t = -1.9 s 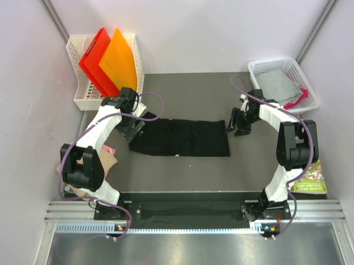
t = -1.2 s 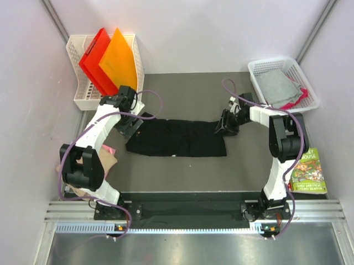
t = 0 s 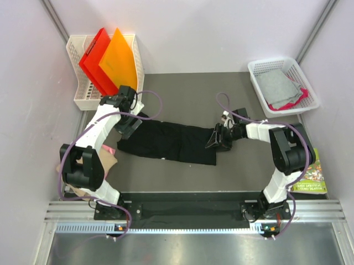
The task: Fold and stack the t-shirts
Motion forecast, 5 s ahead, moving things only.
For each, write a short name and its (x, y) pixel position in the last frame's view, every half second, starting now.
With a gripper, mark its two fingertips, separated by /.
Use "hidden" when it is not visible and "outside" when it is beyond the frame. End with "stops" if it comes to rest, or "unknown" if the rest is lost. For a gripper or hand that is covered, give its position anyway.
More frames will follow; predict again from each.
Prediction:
black t-shirt with blue print: (168, 141) (165, 141) (196, 133) (209, 130) (197, 128) (194, 129) (199, 127) (206, 127) stops
robot's left gripper: (108, 125)/(123, 137) (104, 123)/(120, 136) (104, 124)/(120, 137) (103, 122)/(119, 136) (100, 124)/(116, 138) (94, 131)/(109, 145) (96, 128)/(111, 141) (96, 127)/(112, 141) (104, 126)/(119, 139) (162, 114)/(173, 126) (172, 125)/(184, 136)
robot's right gripper: (206, 147)/(212, 151) (204, 149)/(204, 150) (234, 131)/(234, 131) (249, 135)/(250, 135) (209, 114)/(210, 114) (198, 122)/(198, 122) (227, 110)/(227, 110) (246, 126)/(246, 126) (247, 119)/(247, 119) (244, 121)/(244, 121) (245, 122)/(245, 122)

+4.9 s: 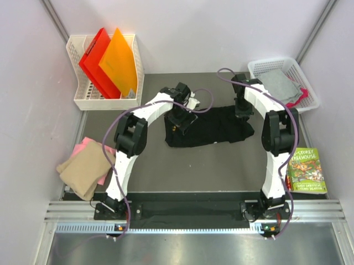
black t-shirt with blue print: (208, 126) (206, 131) (200, 142) (200, 140) (190, 143) (177, 151) (174, 154) (181, 150) (192, 146) (198, 141) (188, 141)
robot's left gripper: (173, 124)/(185, 134) (164, 135)/(174, 147) (151, 149)/(161, 163) (136, 117)/(149, 129) (110, 130)/(125, 141) (100, 137)/(116, 147) (101, 141)/(116, 150) (131, 149)/(141, 162) (136, 157)/(146, 169) (153, 147)/(163, 161) (139, 135)/(151, 147)
robot's right gripper: (244, 122)/(245, 122) (246, 128)/(246, 128) (242, 135)/(242, 135) (243, 121)/(243, 121) (203, 131)/(203, 130) (184, 146)/(184, 146) (184, 142)/(184, 142) (217, 127)/(218, 126) (229, 127)/(229, 127) (234, 120)/(234, 120) (208, 117)/(208, 116)

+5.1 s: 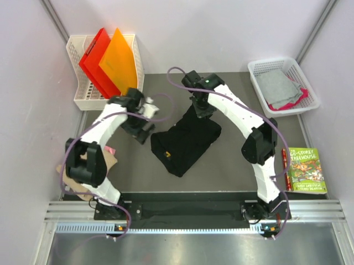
black t-shirt with blue print: (186, 141) (183, 145) (194, 137) (192, 140) (182, 146) (176, 158) stops
robot's left gripper: (131, 133)/(144, 144) (108, 142)/(122, 151) (108, 144)/(123, 153) (108, 145)/(122, 154) (105, 146)/(120, 155) (102, 150)/(117, 159) (102, 149)/(118, 157) (105, 146)/(120, 154) (137, 138)/(148, 151) (149, 137)/(161, 147) (149, 141)/(161, 151)
robot's right gripper: (207, 118)/(207, 118) (197, 126)/(197, 126) (221, 114)/(221, 113) (216, 115)/(216, 115) (186, 146)/(186, 146) (174, 169)/(175, 168) (162, 168)/(169, 161) (165, 142)/(178, 134) (192, 118)/(200, 117) (197, 127)/(198, 127) (184, 130)/(185, 130)

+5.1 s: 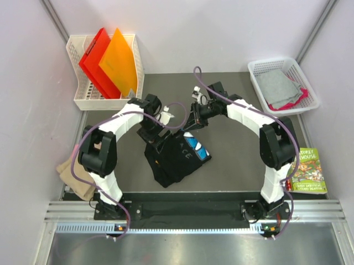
robot's left gripper: (148, 142)/(160, 152) (144, 141)/(156, 152) (139, 139)/(152, 151) (137, 132)/(151, 144) (135, 133)/(148, 145) (134, 140)/(149, 151) (130, 146)/(146, 151) (141, 151)/(156, 152) (143, 154)/(158, 153) (154, 164)/(166, 158) (153, 166)/(167, 163)
robot's right gripper: (183, 130)/(184, 130) (180, 137)/(181, 137) (180, 141)/(180, 141) (179, 127)/(180, 128) (189, 156)/(190, 157) (177, 142)/(179, 142) (164, 171)/(166, 171) (175, 137)/(177, 138) (186, 154)/(187, 155) (189, 156)/(190, 157) (185, 157)/(186, 158)

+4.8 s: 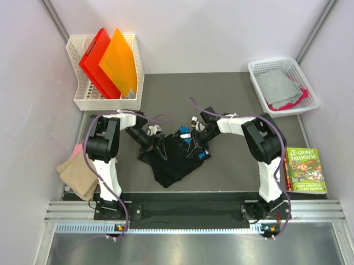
black t-shirt with blue print: (175, 157) (175, 157) (176, 151) (163, 149) (141, 150) (118, 151) (105, 157) (94, 169) (84, 177) stops
robot's left gripper: (154, 165)/(167, 159) (153, 165)/(168, 164) (160, 160)/(161, 160) (151, 137)/(152, 137) (125, 132)/(126, 132) (103, 145)/(105, 146) (88, 156)/(90, 157) (72, 179)/(74, 179) (63, 188)/(67, 187) (49, 187)/(71, 184) (49, 156)/(70, 160)
robot's right gripper: (187, 156)/(188, 157) (184, 160)/(185, 160) (185, 164)/(186, 164) (193, 155)/(194, 155) (199, 155)/(200, 156) (204, 155)/(205, 155) (204, 155)/(205, 155) (204, 155)/(205, 156) (203, 156)/(204, 156) (191, 156)/(192, 156) (190, 156)/(191, 156)

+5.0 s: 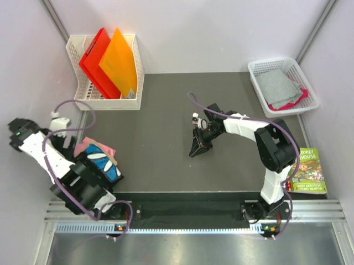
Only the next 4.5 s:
black t-shirt with blue print: (84, 178) (85, 178) (86, 178) (85, 177) (79, 174) (77, 173) stops
robot's left gripper: (53, 154)/(73, 159) (91, 155)/(103, 162) (91, 161)/(103, 165) (90, 162)/(91, 162) (75, 155)/(75, 155) (61, 153)/(79, 156) (60, 131)/(78, 139) (84, 166)/(95, 170) (80, 159)/(92, 164) (98, 124)/(113, 129)
robot's right gripper: (190, 156)/(191, 156) (191, 159)/(192, 159) (191, 158)/(192, 159) (192, 160)/(193, 160) (192, 160)/(193, 160) (192, 160)/(193, 160) (192, 160)/(193, 160) (194, 162)/(195, 162) (195, 158)/(197, 159) (195, 129)/(208, 129)

